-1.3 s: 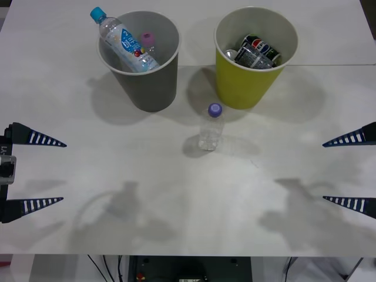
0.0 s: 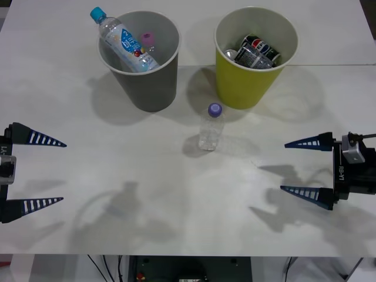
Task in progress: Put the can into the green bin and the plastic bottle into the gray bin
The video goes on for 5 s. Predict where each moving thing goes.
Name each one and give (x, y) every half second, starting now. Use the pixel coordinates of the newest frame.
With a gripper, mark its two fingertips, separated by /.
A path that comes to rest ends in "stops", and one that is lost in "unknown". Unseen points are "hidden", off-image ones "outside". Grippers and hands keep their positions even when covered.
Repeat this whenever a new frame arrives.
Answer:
clear plastic bottle with purple cap: (211, 128) (211, 128) (211, 128) (211, 128) (211, 128) (211, 129) (217, 128) (224, 125) (230, 117) (232, 104) (215, 67)
right gripper: (284, 146)/(280, 187) (264, 137)/(256, 174) (245, 127)/(234, 161) (229, 116)/(216, 150) (211, 112)/(195, 144) (204, 118)/(195, 138) (209, 120)/(202, 136) (215, 121)/(209, 134) (221, 116)/(214, 127) (223, 104)/(214, 115) (207, 67)/(198, 79)

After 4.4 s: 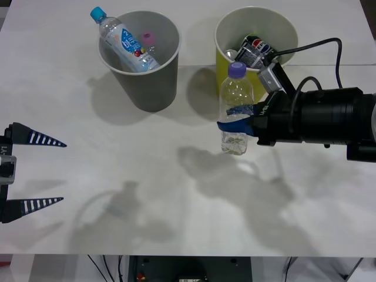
clear plastic bottle with purple cap: (236, 111) (218, 75) (201, 38) (169, 17) (151, 15) (152, 27) (155, 42) (143, 58) stops
labelled plastic bottle with blue cap: (129, 46) (129, 46) (129, 46) (129, 46) (129, 46) (132, 57) (136, 70) stops
right gripper: (226, 112)/(217, 122) (210, 74)/(201, 86) (195, 37)/(185, 50) (161, 6)/(150, 17) (138, 0)/(128, 9) (133, 0)/(123, 16) (136, 0)/(127, 26) (169, 2)/(152, 35) (215, 31)/(200, 71) (254, 69)/(249, 119) (286, 101)/(288, 156)

